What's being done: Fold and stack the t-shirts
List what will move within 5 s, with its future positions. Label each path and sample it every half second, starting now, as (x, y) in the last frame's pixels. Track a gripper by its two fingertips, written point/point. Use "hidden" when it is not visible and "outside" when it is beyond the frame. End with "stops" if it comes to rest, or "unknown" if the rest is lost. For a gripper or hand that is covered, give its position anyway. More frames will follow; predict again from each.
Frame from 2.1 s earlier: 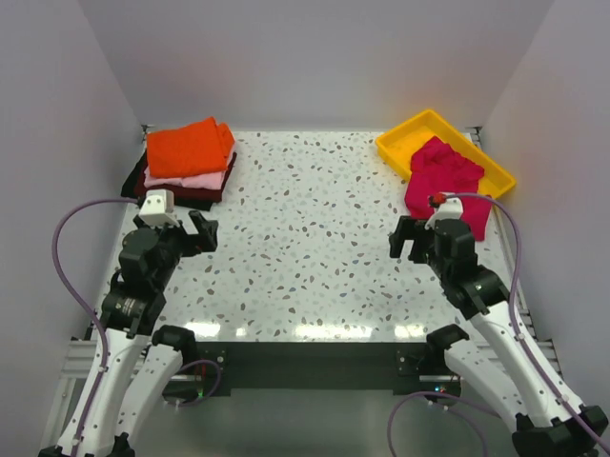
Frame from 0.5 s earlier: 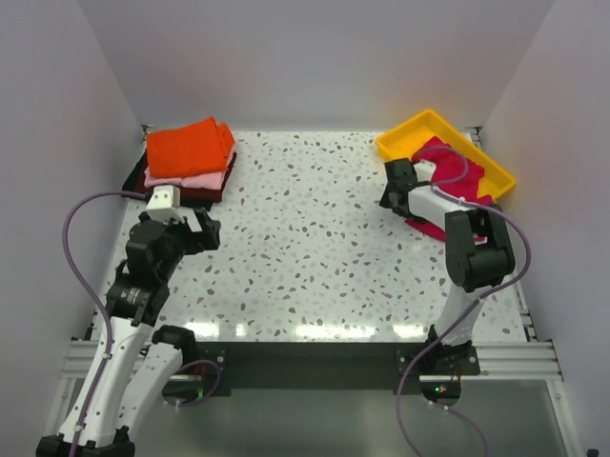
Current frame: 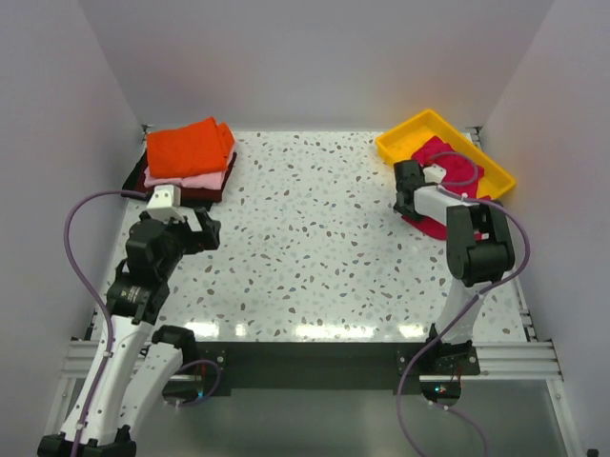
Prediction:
crimson t-shirt: (447, 191) (442, 186) (443, 180) (437, 174) (356, 171) (325, 205) (322, 238) (322, 247) (325, 247) (329, 246) (330, 253)
robot's left gripper: (184, 224)/(218, 222) (183, 224)/(218, 222) (183, 223)/(217, 222) (181, 223)/(216, 221) (181, 223)/(216, 221) (186, 227)/(218, 223) (238, 259)/(268, 262) (250, 280)/(279, 282) (273, 282)/(280, 283) (276, 247)/(276, 247) (231, 212)/(231, 212)
robot's right gripper: (406, 211)/(416, 216) (425, 196)/(425, 196) (465, 146)/(465, 146) (482, 107)/(482, 107) (393, 106)/(393, 106) (362, 199)/(386, 200) (357, 260)/(379, 262) (361, 279)/(383, 282) (371, 282)/(373, 283) (385, 259)/(385, 259) (425, 228)/(426, 228)

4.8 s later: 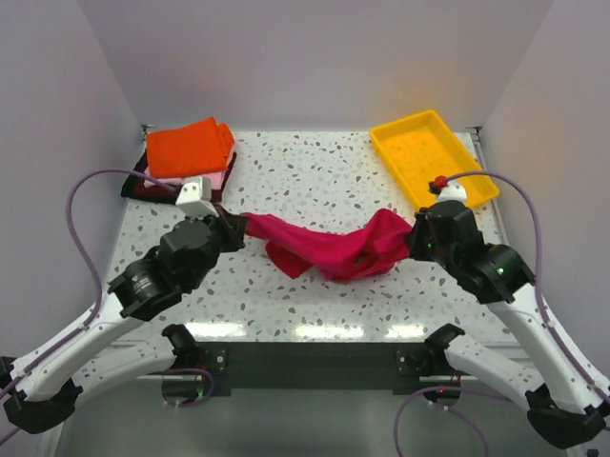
crimson t-shirt: (334, 248) (325, 262) (322, 267) stops
robot's left gripper: (247, 216)/(247, 216) (228, 197)/(228, 196) (212, 232)/(242, 226) (210, 269)/(230, 263) (216, 284)/(234, 279) (216, 286)/(227, 283) (224, 284)/(224, 284) (220, 245)/(220, 245) (194, 218)/(194, 218) stops
robot's right gripper: (408, 238)/(408, 238) (419, 237)/(421, 237) (401, 232)/(429, 235) (393, 240)/(420, 243) (390, 241)/(418, 245) (391, 241)/(420, 245) (394, 241)/(423, 245) (398, 258)/(425, 263) (402, 262)/(426, 269) (410, 254)/(429, 264) (415, 249)/(427, 257)

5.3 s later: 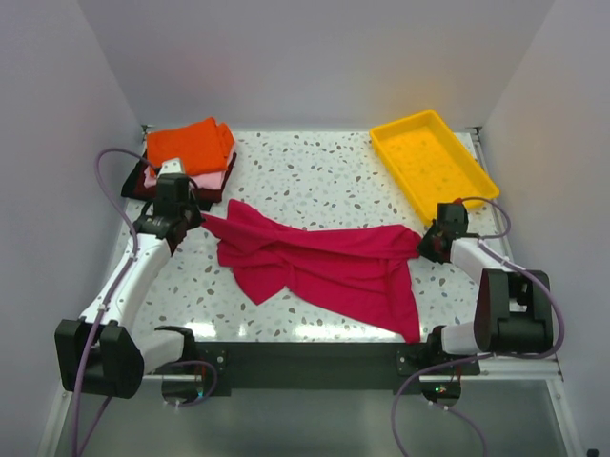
crimson t-shirt: (319, 265) (322, 258) (309, 228) (298, 227) (315, 268) (315, 252) (315, 236) (317, 247) (320, 265) stops
robot's left gripper: (194, 216)/(194, 216) (192, 190)/(192, 190) (142, 133)/(142, 133) (25, 142)/(25, 142) (124, 113)/(124, 113) (156, 89)/(156, 89) (59, 104)/(59, 104) (123, 100)/(123, 100) (214, 116)/(243, 112) (225, 140)/(258, 141) (221, 223)/(251, 221)
robot's right gripper: (421, 252)/(421, 252) (440, 218)/(440, 218) (480, 177)/(480, 177) (571, 185)/(571, 185) (510, 169)/(510, 169) (487, 156)/(487, 156) (557, 163)/(557, 163) (518, 171)/(518, 171) (423, 158)/(439, 163) (410, 158)/(437, 161) (356, 236)/(381, 236)

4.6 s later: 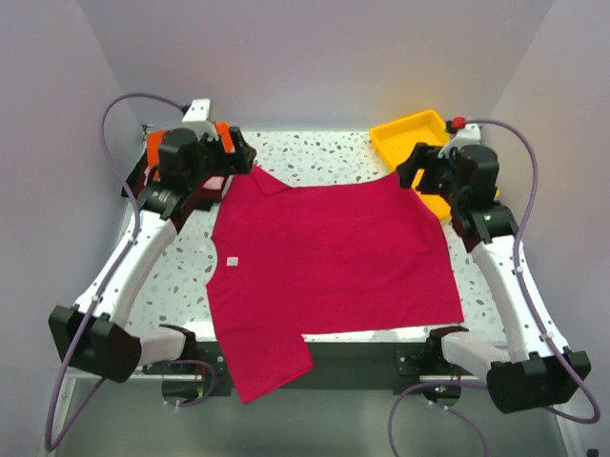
crimson t-shirt: (322, 266) (322, 264) (322, 262) (320, 257) (311, 241) (307, 229) (307, 228) (307, 228) (308, 224) (310, 217) (311, 215)
robot's left gripper: (222, 151)/(255, 151) (221, 227)/(251, 225) (231, 243)/(259, 238) (228, 231)/(255, 223) (226, 208)/(252, 199) (232, 190)/(257, 182) (246, 182)/(274, 179) (229, 239)/(258, 235) (234, 233)/(262, 229) (245, 214)/(273, 211) (203, 241)/(233, 229)
robot's right gripper: (399, 167)/(426, 169) (354, 240)/(379, 240) (352, 253)/(377, 255) (347, 243)/(373, 245) (337, 227)/(362, 229) (333, 213)/(358, 216) (337, 214)/(363, 215) (341, 251)/(368, 251) (342, 247)/(369, 247) (345, 229)/(371, 230) (345, 226)/(373, 228)

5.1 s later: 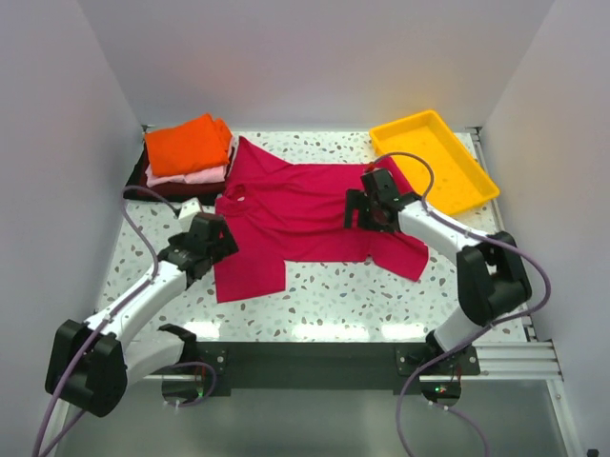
crimson t-shirt: (311, 215) (311, 215) (310, 216) (311, 217) (312, 218) (314, 217) (315, 217) (315, 217) (316, 219) (318, 221) (318, 226)
robot's left gripper: (198, 257)/(228, 244) (197, 290)/(226, 276) (204, 300)/(227, 288) (217, 291)/(217, 291) (223, 281)/(223, 281) (228, 273)/(228, 273) (231, 271)/(231, 271) (232, 269)/(232, 269) (231, 264)/(231, 264) (224, 250)/(224, 250) (209, 257)/(209, 257)
robot's right gripper: (346, 225)/(374, 228) (349, 236)/(377, 239) (349, 235)/(376, 239) (352, 232)/(380, 236) (393, 251)/(422, 264) (411, 265)/(440, 282) (416, 273)/(436, 286) (421, 279)/(428, 285) (424, 280)/(424, 280) (436, 262)/(436, 262) (436, 277)/(436, 277)

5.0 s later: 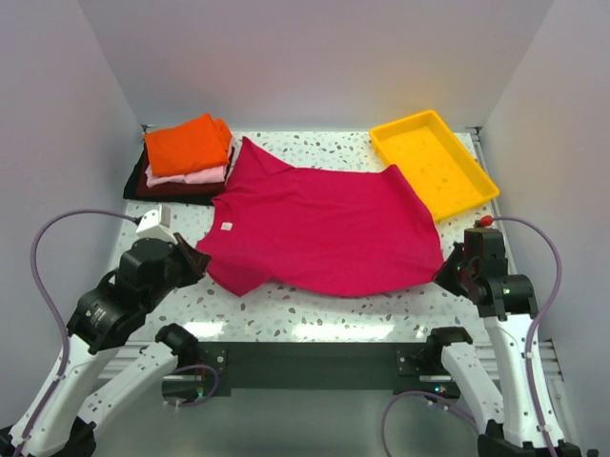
robot's left gripper: (209, 256)/(210, 256) (207, 261)/(207, 261) (238, 239)/(238, 239) (234, 198)/(234, 198) (244, 193)/(244, 193) (243, 188)/(244, 188) (238, 185)/(238, 185) (233, 182)/(233, 182) (211, 195)/(241, 187) (206, 231)/(223, 226) (212, 243)/(214, 243)
robot's right gripper: (436, 276)/(436, 276) (436, 287)/(436, 287) (424, 266)/(424, 266) (421, 250)/(421, 250) (426, 248)/(426, 248) (430, 245)/(430, 245) (437, 246)/(437, 246) (438, 244)/(438, 244) (426, 214)/(453, 228) (392, 237)/(415, 245) (379, 242)/(401, 249)

